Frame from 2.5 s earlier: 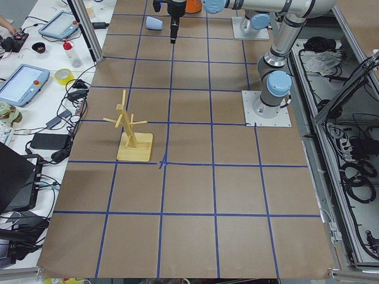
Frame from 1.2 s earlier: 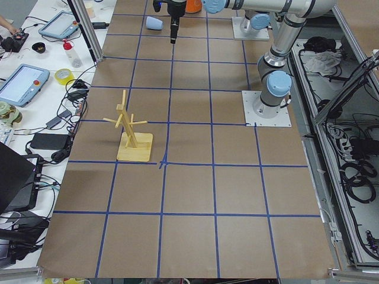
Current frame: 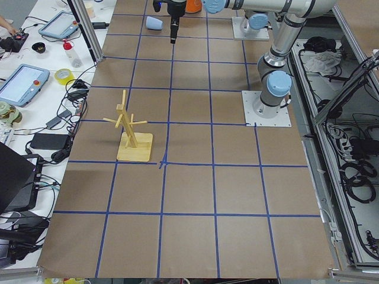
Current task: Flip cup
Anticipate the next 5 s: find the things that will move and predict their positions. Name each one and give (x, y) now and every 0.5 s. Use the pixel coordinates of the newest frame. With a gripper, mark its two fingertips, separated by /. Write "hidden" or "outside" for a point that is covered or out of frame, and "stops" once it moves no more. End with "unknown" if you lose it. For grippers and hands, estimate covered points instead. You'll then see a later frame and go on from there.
light blue cup: (154, 24) (154, 24) (154, 24) (154, 24) (153, 24) (150, 21) (149, 27) (151, 42) (155, 53) (159, 60) (163, 66)
robot's right gripper: outside outside (157, 15)/(160, 7) (154, 27)/(158, 19) (154, 32)/(157, 25) (150, 28)/(152, 22) (149, 33)/(147, 26) (157, 49)/(149, 44) (164, 60)/(153, 57) (168, 66)/(158, 64) (170, 68)/(159, 67)

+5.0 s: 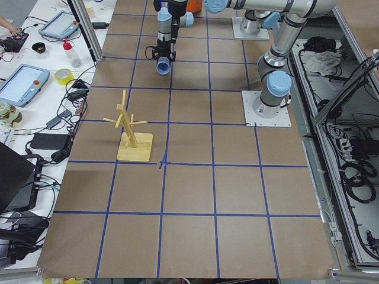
robot's left gripper: (173, 44)/(174, 32) (173, 44)/(174, 31) (173, 44)/(174, 31) (173, 44)/(174, 32) (173, 46)/(174, 33) (169, 51)/(170, 38) (162, 59)/(163, 44) (159, 67)/(160, 52) (159, 71)/(159, 57) stops
robot's right gripper: (170, 68)/(159, 67) (171, 68)/(158, 67) (169, 62)/(156, 58) (169, 42)/(158, 36) (167, 17)/(162, 9) outside outside outside outside outside outside

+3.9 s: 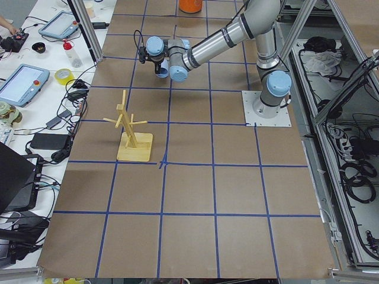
light blue cup: (162, 68) (162, 68) (162, 68) (162, 68) (162, 64) (161, 60) (160, 58) (155, 66) (149, 78) (147, 86) (146, 90)
robot's left gripper: (159, 70)/(159, 56) (160, 71)/(160, 56) (161, 71)/(161, 57) (162, 70)/(161, 56) (161, 60)/(160, 56) (160, 55)/(160, 53) (160, 54)/(159, 53) (155, 58)/(155, 57) (150, 71)/(150, 70) (146, 80)/(146, 80) (146, 87)/(146, 86)

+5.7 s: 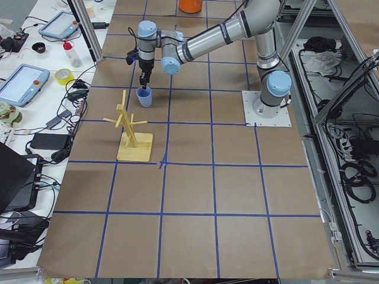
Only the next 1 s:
robot's left gripper: (145, 89)/(147, 84) (151, 77)/(155, 67) (173, 53)/(174, 42)

